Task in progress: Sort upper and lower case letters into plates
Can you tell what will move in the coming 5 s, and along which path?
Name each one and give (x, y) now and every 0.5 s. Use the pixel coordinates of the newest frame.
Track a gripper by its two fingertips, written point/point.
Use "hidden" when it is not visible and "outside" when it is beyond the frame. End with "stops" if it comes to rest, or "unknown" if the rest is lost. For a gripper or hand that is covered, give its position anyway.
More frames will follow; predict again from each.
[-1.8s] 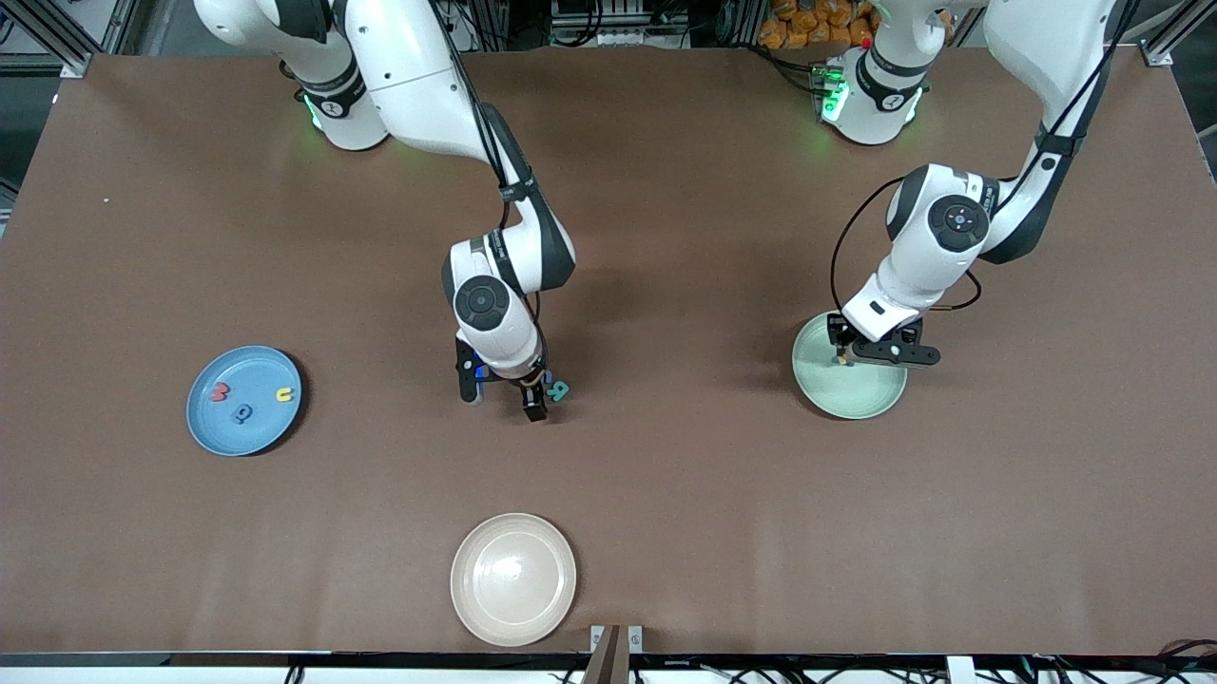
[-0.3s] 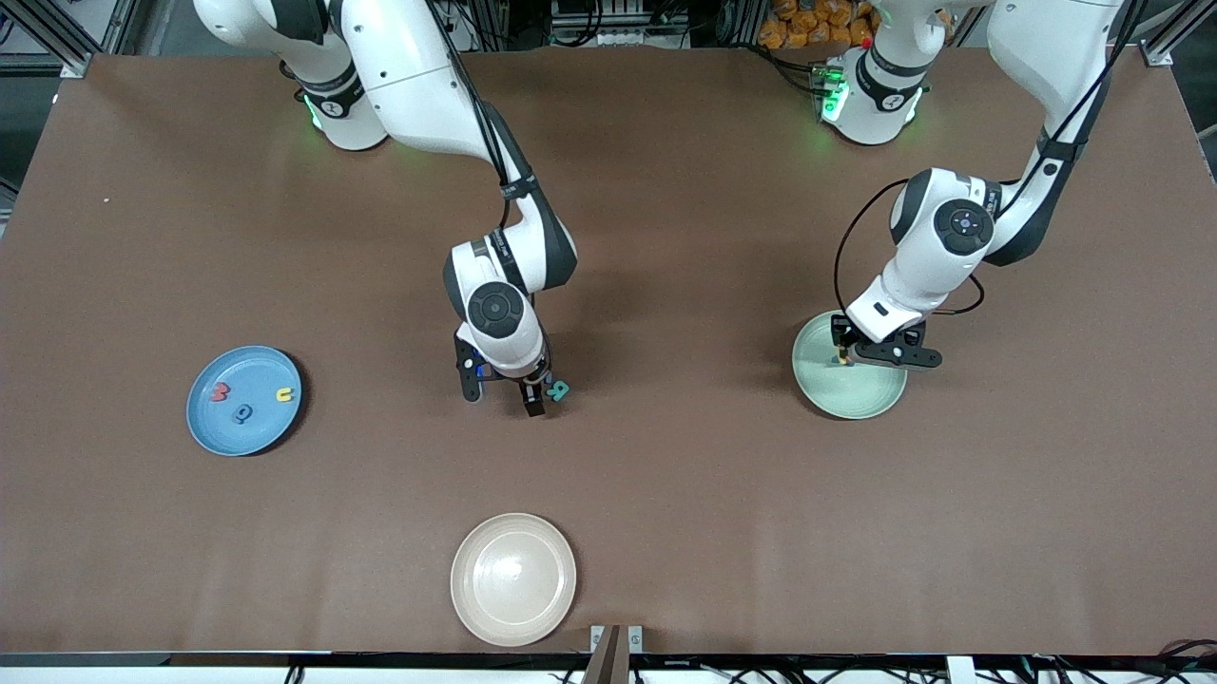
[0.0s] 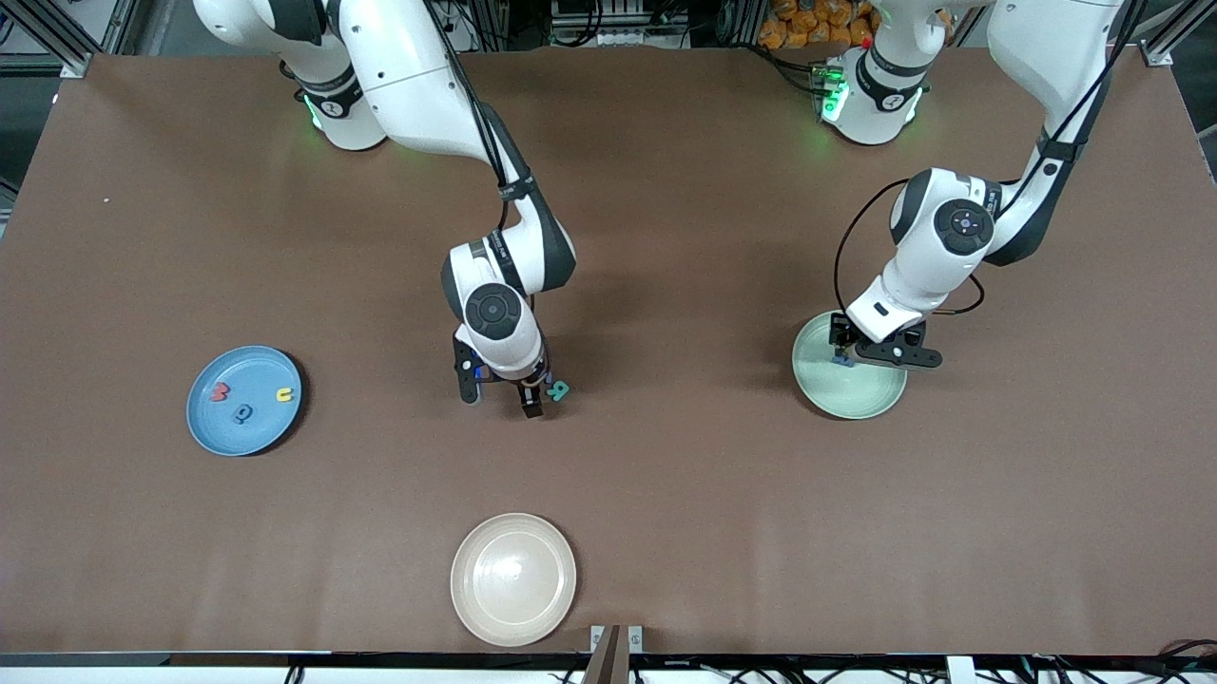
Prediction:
blue letter m: hidden hidden hidden hidden hidden (476, 410) (377, 416) (301, 407) (258, 385) (241, 376) (241, 376)
robot's left gripper: (838, 353)/(869, 358) (822, 356)/(856, 360) (786, 356)/(839, 359) (717, 365)/(769, 368) (706, 380)/(757, 382) (644, 376)/(696, 385) (574, 382)/(625, 392) (549, 380)/(599, 391) (551, 387)/(600, 398) (546, 387)/(594, 399) (539, 384)/(587, 400)
robot's right gripper: (527, 358)/(535, 404) (530, 357)/(538, 403) (532, 359)/(540, 402) (539, 378)/(541, 392) (535, 388)/(538, 402) (465, 407)/(469, 421) (368, 416)/(375, 430) (250, 400)/(259, 412) (203, 365)/(217, 383) (194, 356)/(233, 387) (112, 319)/(164, 334)

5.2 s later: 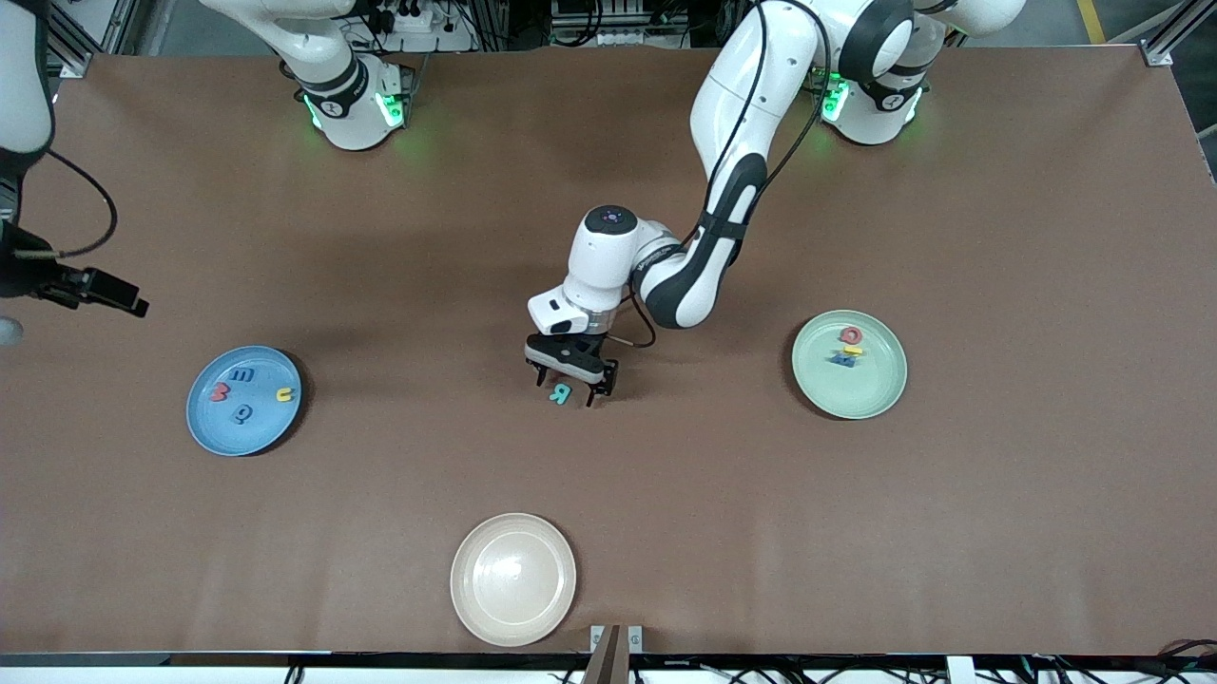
robot's left gripper: (540, 384)/(586, 402) (534, 389)/(577, 408) (539, 396)/(566, 408) (540, 395)/(567, 406) (547, 394)/(571, 404) (554, 397)/(571, 404) (556, 397)/(569, 403) (572, 398)/(587, 402) (613, 402)/(627, 407) (723, 409)/(738, 416) (808, 372)/(824, 379)
robot's right gripper: (82, 303)/(143, 310) (24, 264)/(98, 262) outside/(86, 228) (34, 243)/(119, 231) (28, 243)/(110, 237) outside/(75, 244) outside/(75, 245) outside/(78, 243) outside/(82, 249) (10, 256)/(90, 254) (14, 255)/(94, 253)

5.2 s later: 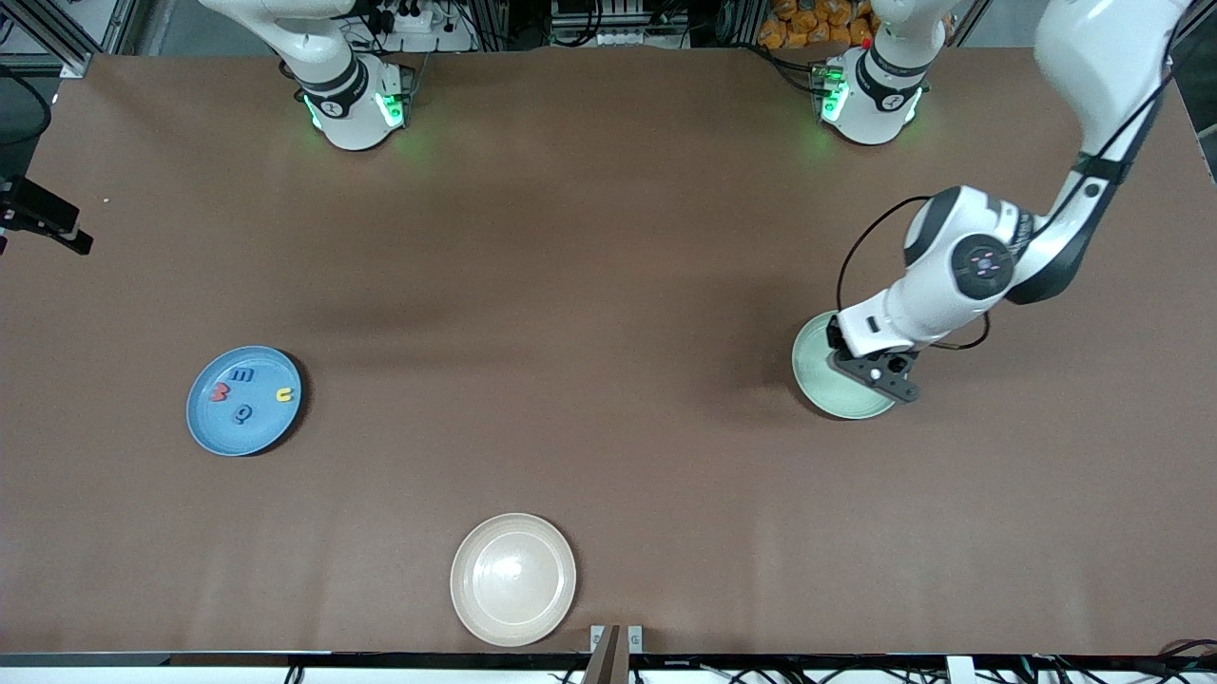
robot's left gripper: (839, 358)/(854, 365) (840, 356)/(854, 364) (841, 357)/(855, 364) (841, 353)/(855, 360) (848, 355)/(861, 362) (843, 354)/(859, 362) (838, 351)/(870, 369) (865, 376)/(904, 393) (900, 386)/(948, 400) (937, 388)/(1001, 403) (947, 377)/(1017, 387)

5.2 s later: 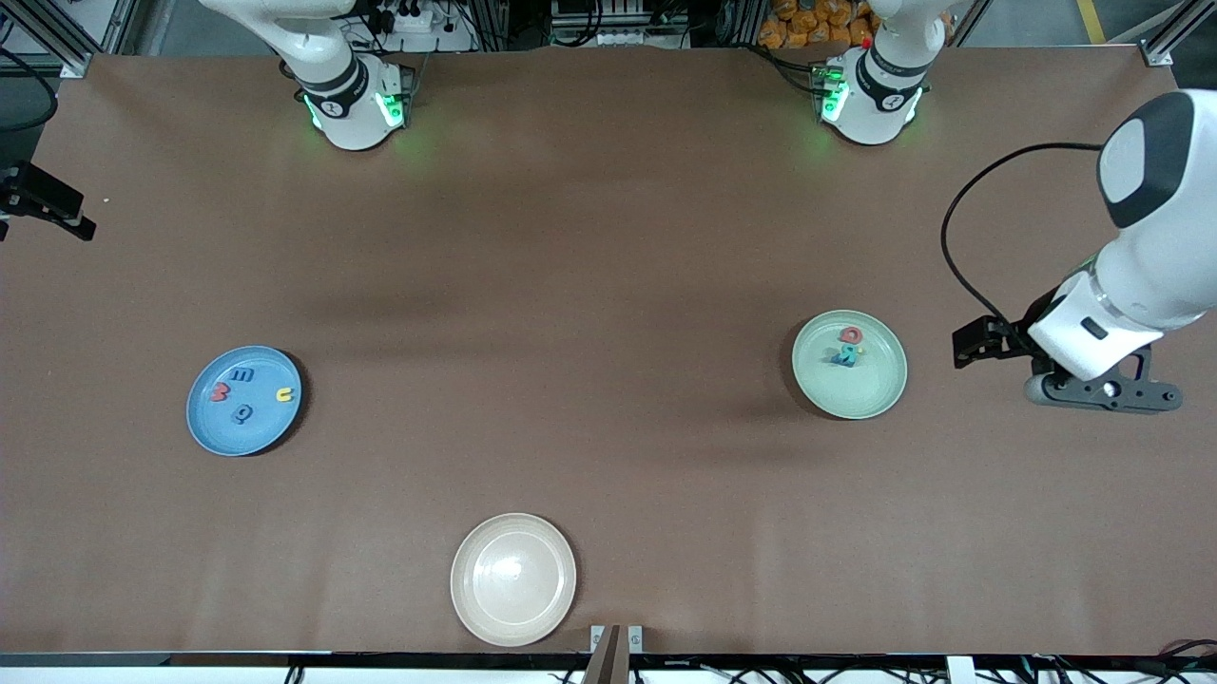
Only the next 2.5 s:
robot's left gripper: (959, 364)/(1031, 370) (1005, 310)/(1083, 310) (987, 262)/(1064, 265) (969, 259)/(1047, 264) (980, 259)/(1058, 263) (993, 261)/(1074, 263)

